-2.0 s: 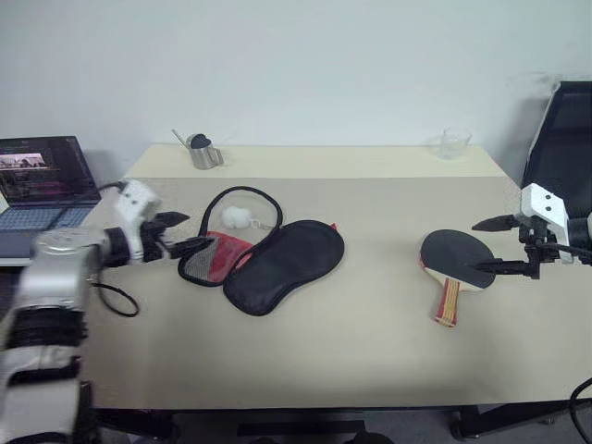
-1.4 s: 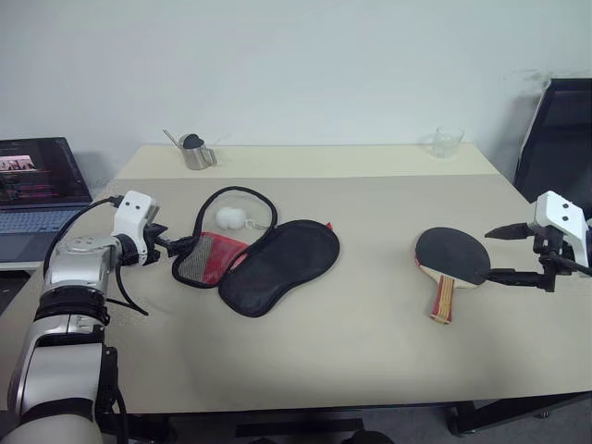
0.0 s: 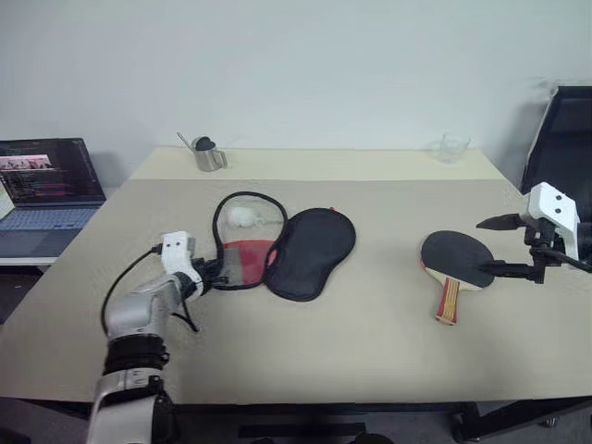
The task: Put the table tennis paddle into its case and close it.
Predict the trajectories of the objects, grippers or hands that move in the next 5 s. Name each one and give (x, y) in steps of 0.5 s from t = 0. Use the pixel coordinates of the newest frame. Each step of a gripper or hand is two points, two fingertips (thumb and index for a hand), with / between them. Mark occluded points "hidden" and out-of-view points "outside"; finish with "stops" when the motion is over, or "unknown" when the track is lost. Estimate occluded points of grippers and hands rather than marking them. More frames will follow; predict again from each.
red and black paddle case: (283, 247) (301, 236) (313, 227) (315, 228) (315, 230) (315, 232) (313, 232) (309, 232) stops
table tennis paddle: (460, 272) (460, 272) (460, 272) (460, 272) (460, 272) (460, 272) (458, 272) (457, 271) (455, 271) (432, 239) (391, 207)
white fluffy zipper charm: (242, 216) (257, 213) (269, 210) (271, 211) (270, 212) (268, 213) (265, 212) (261, 212) stops
left gripper: (220, 265)/(228, 280) (245, 253)/(257, 270) (265, 248)/(278, 265) (268, 240)/(281, 259) (267, 232)/(280, 253) (266, 223)/(278, 246) (280, 211)/(289, 236) (283, 211)/(291, 237) (287, 211)/(293, 238) (265, 211)/(274, 236) (242, 213)/(253, 236)
right gripper: (475, 226)/(472, 266) (476, 229)/(472, 270) (475, 233)/(472, 274) (477, 239)/(468, 276) (480, 246)/(463, 277) (483, 253)/(459, 277) (474, 263)/(454, 283) (467, 275)/(449, 288) (460, 288)/(443, 292) (439, 257)/(424, 260) (401, 226)/(385, 230)

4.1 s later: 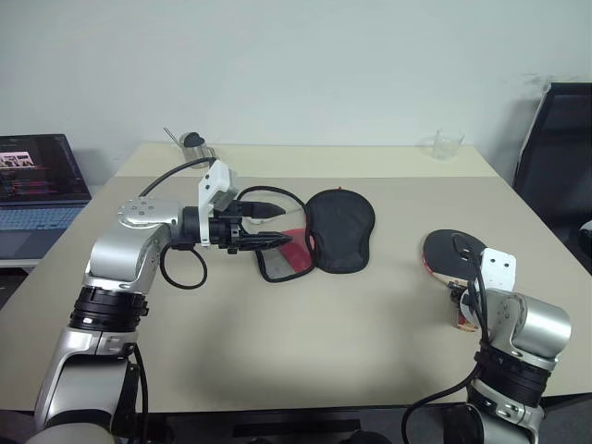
table tennis paddle: (459, 272) (425, 231) (377, 207) (335, 211) (336, 214) (338, 218) (338, 222) stops
left gripper: (287, 212)/(293, 239) (260, 211)/(269, 236) (241, 215)/(252, 239) (234, 223)/(248, 246) (232, 223)/(246, 245) (233, 221)/(247, 244) (234, 220)/(249, 244) (229, 219)/(245, 241) (213, 223)/(231, 238) (227, 239)/(235, 246) (246, 245)/(249, 247)
right gripper: (464, 288)/(450, 291) (433, 249)/(417, 253) (388, 227)/(372, 231) (349, 231)/(333, 233) (350, 233)/(333, 236) (352, 236)/(336, 239) (352, 233)/(326, 237) (367, 225)/(337, 233) (389, 210)/(364, 230) (377, 212)/(356, 238) (366, 214)/(349, 247)

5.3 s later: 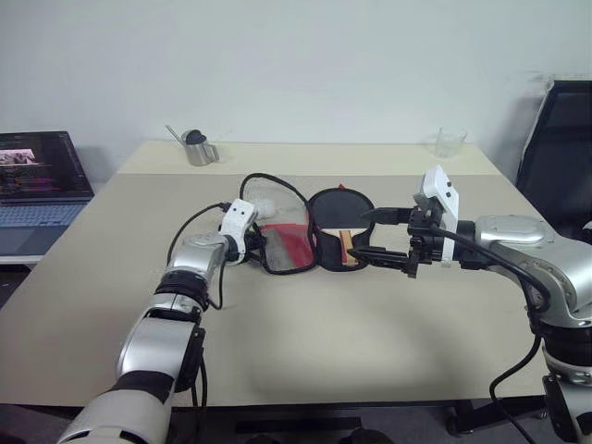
red and black paddle case: (309, 226) (327, 220) (343, 222) (352, 224) (350, 228) (348, 229) (344, 229) (342, 228) stops
white fluffy zipper charm: (261, 209) hidden (274, 208) (277, 208) (274, 209) (271, 209) (267, 209) (264, 209) stops
left gripper: (264, 240)/(266, 242) (291, 223)/(293, 227) (322, 201)/(325, 205) (334, 197)/(336, 201) (358, 164)/(360, 168) (349, 174)/(350, 178) (315, 207)/(316, 210) (296, 227)/(296, 231) stops
right gripper: (360, 216)/(346, 252) (411, 201)/(393, 236) (454, 200)/(432, 234) (468, 196)/(445, 229) (468, 191)/(444, 224) (438, 203)/(418, 228) (392, 224)/(380, 237) (362, 236)/(355, 243) (357, 236)/(352, 247) (352, 237)/(350, 252) (351, 237)/(349, 252)

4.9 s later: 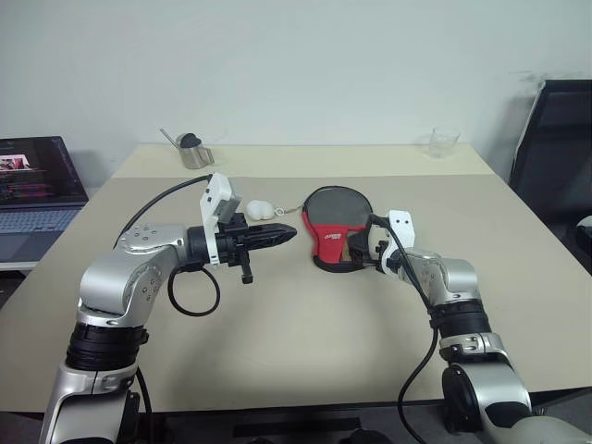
right gripper: (352, 237)/(350, 252) (350, 238)/(349, 252) (346, 239)/(351, 251) (348, 235)/(352, 249) (353, 230)/(357, 245) (359, 227)/(362, 241) (355, 216)/(360, 235) (364, 195)/(371, 219) (353, 204)/(361, 230) (356, 190)/(368, 217) (372, 194)/(379, 216)

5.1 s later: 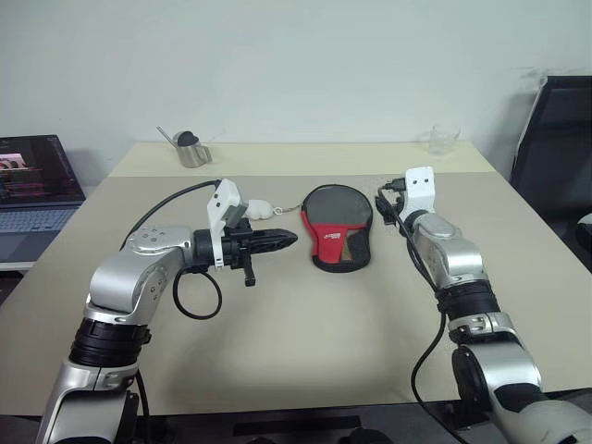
red and black paddle case: (339, 228) (339, 228) (339, 228) (339, 231) (343, 244) (346, 257) (351, 290) (352, 336) (349, 335) (349, 335) (354, 337)
table tennis paddle: (339, 225) (339, 225) (339, 225) (339, 227) (343, 240) (346, 252) (351, 283) (352, 325) (348, 323) (348, 323) (353, 325)
white fluffy zipper charm: (261, 210) (261, 210) (261, 210) (262, 210) (269, 209) (277, 208) (290, 224) (306, 250) (302, 248) (300, 248) (310, 248)
left gripper: (298, 236)/(298, 239) (298, 236)/(298, 239) (298, 238)/(298, 242) (298, 241)/(298, 244) (298, 242)/(298, 245) (298, 242)/(298, 245) (301, 244)/(301, 246) (308, 247)/(308, 250) (307, 249)/(307, 252) (291, 229)/(291, 232) (308, 237)/(309, 240)
right gripper: (376, 196)/(382, 216) (360, 218)/(364, 223) (352, 232)/(356, 241) (349, 242)/(352, 254) (353, 256)/(357, 268) (358, 270)/(362, 282) (365, 304)/(369, 318) (367, 352)/(372, 369) (364, 348)/(364, 362) (410, 298)/(399, 327) (358, 287)/(340, 309)

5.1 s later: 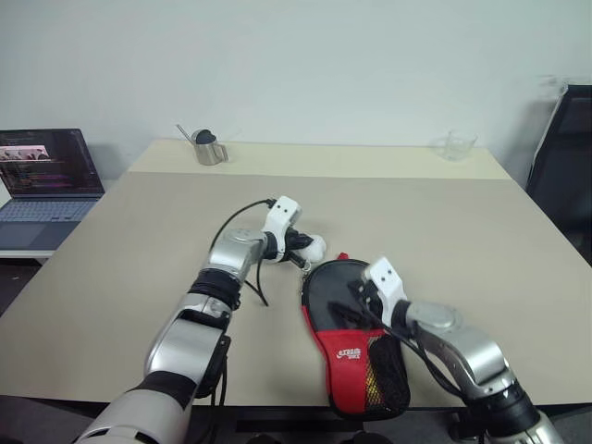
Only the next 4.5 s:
white fluffy zipper charm: (312, 248) (308, 251) (306, 250) (307, 250) (314, 246) (339, 235) hidden hidden hidden hidden
round white object with black spots: hidden hidden hidden hidden hidden hidden (26, 192) (55, 211) (60, 253) (51, 261)
left gripper: (312, 239)/(313, 241) (313, 238)/(313, 241) (318, 229)/(318, 233) (323, 254)/(325, 257) (319, 247)/(321, 250) (341, 238)/(343, 241) (354, 247)/(356, 250) (368, 256)/(369, 259) (373, 262)/(375, 265) (375, 265)/(376, 267)
right gripper: (348, 285)/(328, 305) (341, 292)/(322, 316) (333, 286)/(315, 311) (331, 286)/(313, 310) (333, 284)/(314, 308) stops
human hand: outside outside outside outside outside outside outside (47, 234)/(77, 196) (47, 281)/(96, 246) (26, 288)/(100, 244)

